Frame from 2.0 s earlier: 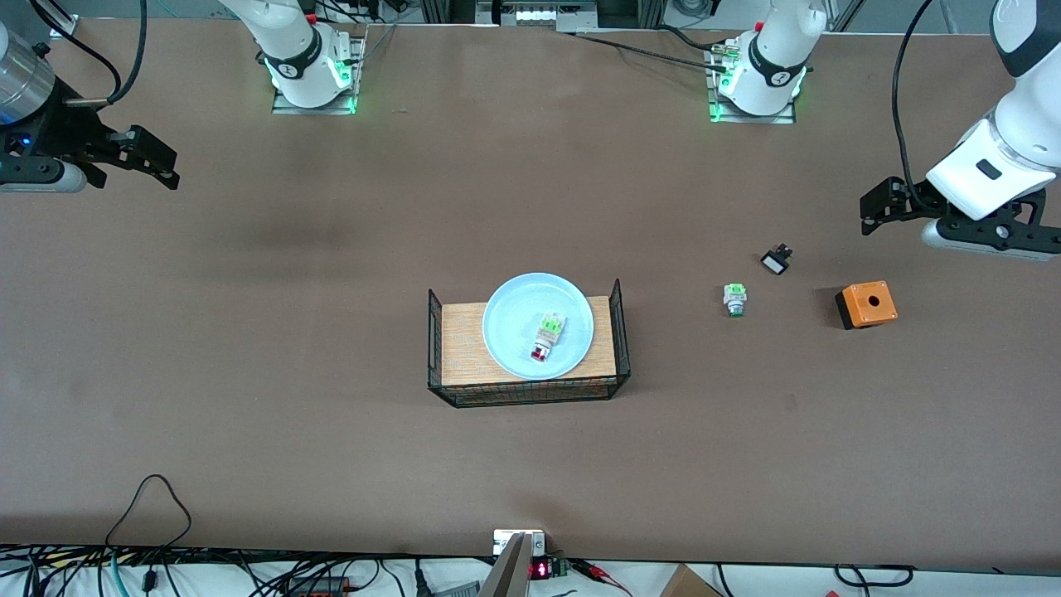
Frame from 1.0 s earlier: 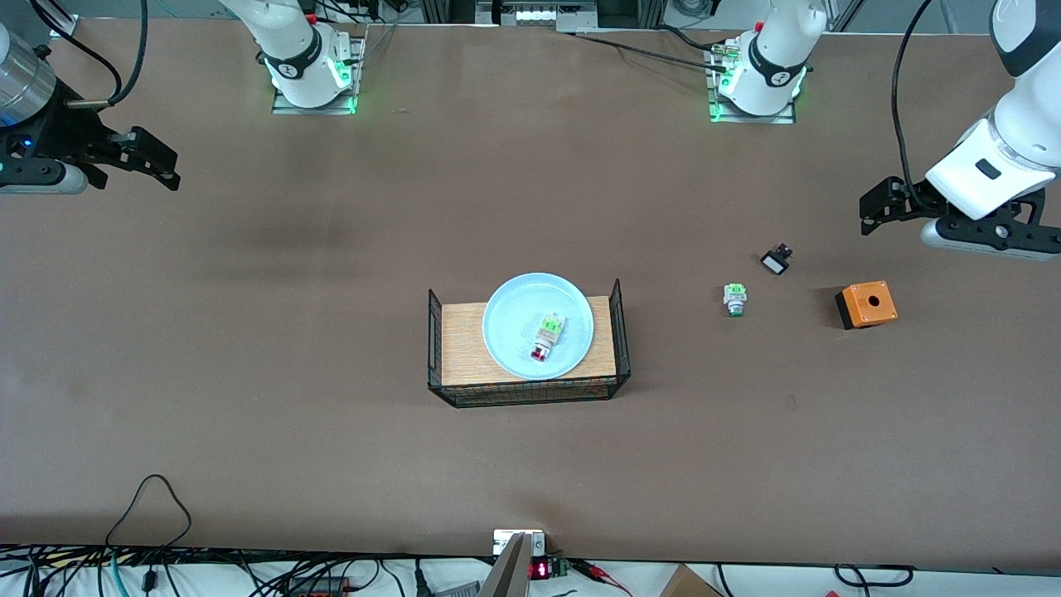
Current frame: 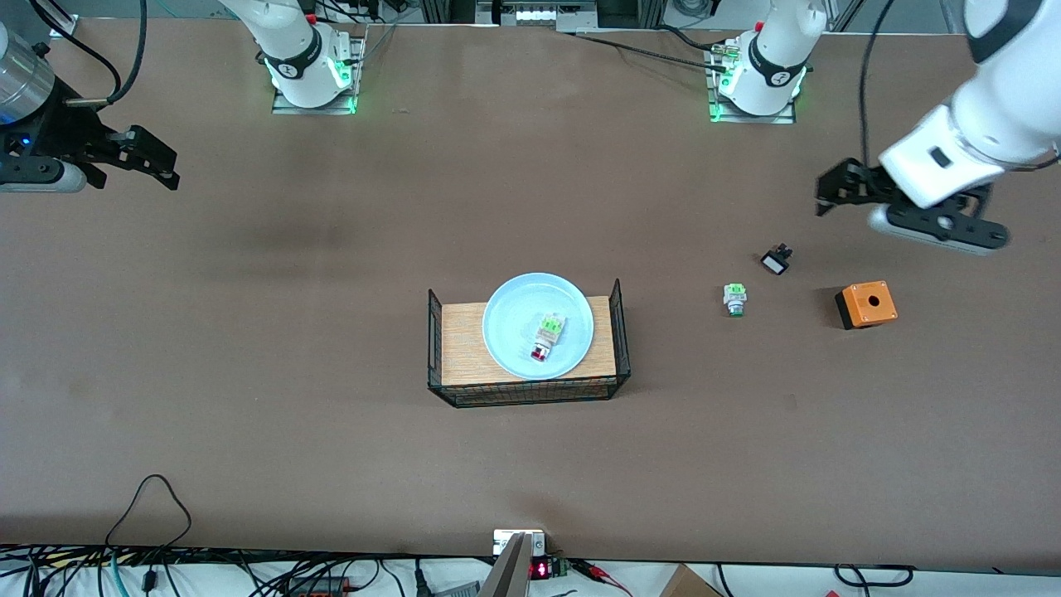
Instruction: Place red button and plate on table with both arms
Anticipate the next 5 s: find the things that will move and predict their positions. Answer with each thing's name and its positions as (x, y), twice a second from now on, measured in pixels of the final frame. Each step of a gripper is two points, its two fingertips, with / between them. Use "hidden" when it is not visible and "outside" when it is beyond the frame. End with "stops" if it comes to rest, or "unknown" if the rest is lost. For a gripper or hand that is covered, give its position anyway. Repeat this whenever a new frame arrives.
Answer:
red push button: (547, 337) (547, 337) (547, 337) (547, 337) (547, 337) (547, 337) (547, 337) hidden hidden hidden (824, 346)
robot's left gripper: (821, 211)/(884, 226) (691, 196)/(751, 218) (576, 241)/(635, 251) (533, 295)/(589, 306) (520, 317)/(573, 327) (521, 333)/(570, 344) (528, 335)/(557, 342) (535, 336)/(558, 341) (616, 288)/(643, 289) (758, 314)/(785, 315) (814, 350)/(837, 355)
robot's right gripper: (106, 182)/(173, 184) (104, 181)/(171, 183) (103, 181)/(171, 183) (101, 182)/(168, 184) (95, 183)/(163, 186) (96, 183)/(163, 186) (96, 183)/(163, 187) (95, 186)/(163, 189) (134, 194)/(202, 189) (272, 217)/(331, 196) (402, 237)/(448, 200)

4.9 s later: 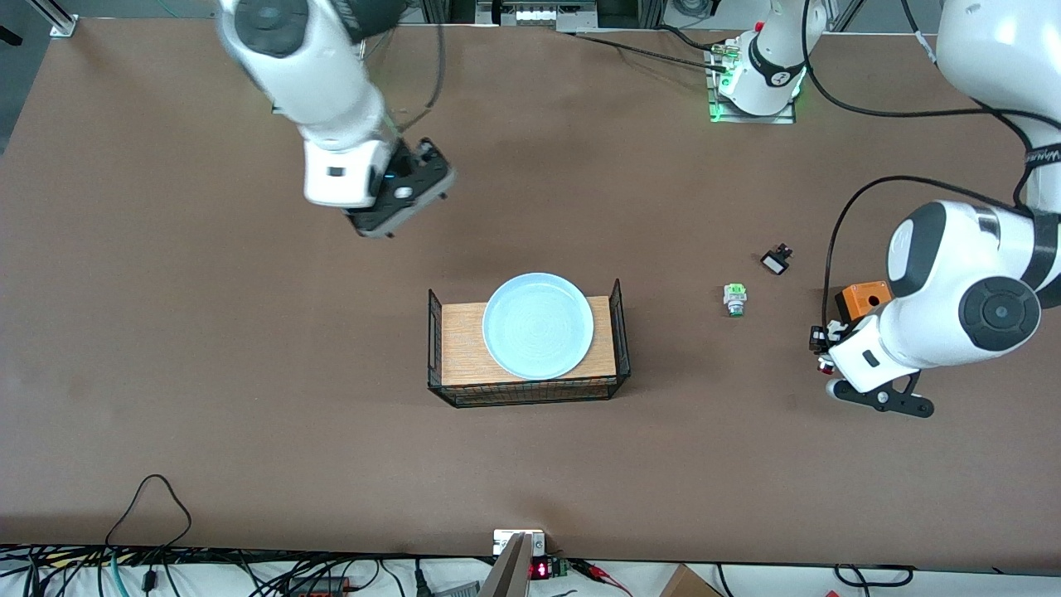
red push button: (829, 347) (797, 344) (779, 338) stops
light blue plate: (537, 325) (537, 325) (537, 325) (537, 325) (532, 326) (522, 317) (476, 272) (358, 274) (324, 278) (289, 283) (293, 282)
robot's left gripper: (817, 348)/(841, 353) (786, 346)/(807, 352) (769, 343)/(788, 349) (761, 338)/(792, 348) (764, 331)/(808, 347) (785, 321)/(834, 339) (826, 293)/(883, 313) (856, 230)/(925, 243) (865, 234)/(933, 242) stops
robot's right gripper: (386, 232)/(435, 197) (485, 275)/(511, 237) (521, 293)/(538, 256) (531, 293)/(540, 274) (543, 282)/(543, 281) (546, 276)/(547, 275) (512, 230)/(513, 230) (393, 248)/(394, 248) (331, 265)/(333, 265) (327, 275)/(328, 275) (335, 281)/(336, 281)

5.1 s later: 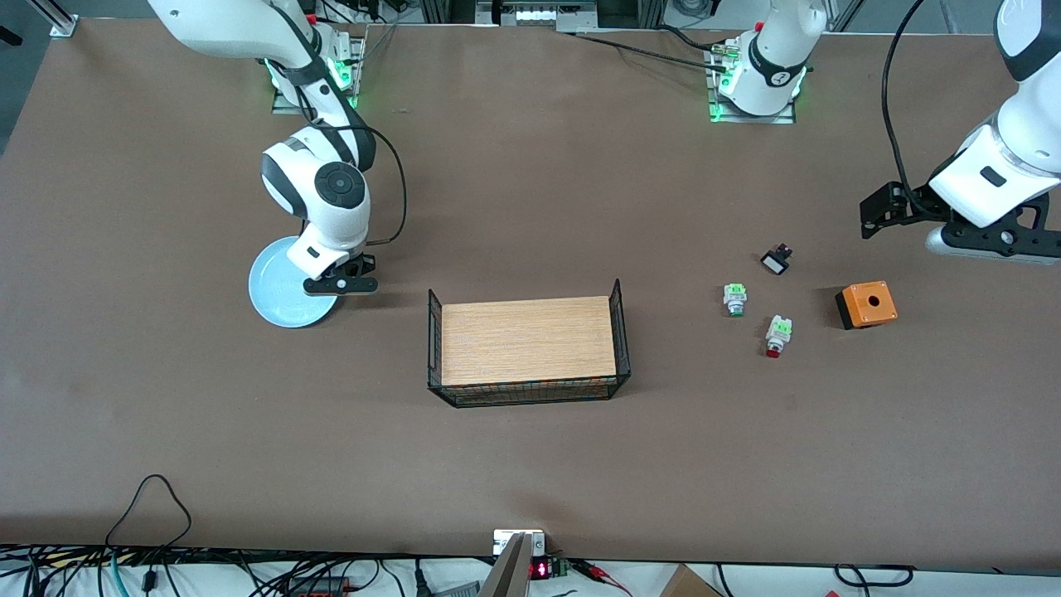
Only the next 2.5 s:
robot's right gripper: (336, 281)/(338, 281) (333, 281)/(342, 281) (302, 287)/(345, 287) (266, 283)/(318, 281) (199, 271)/(256, 264) (115, 210)/(183, 203)

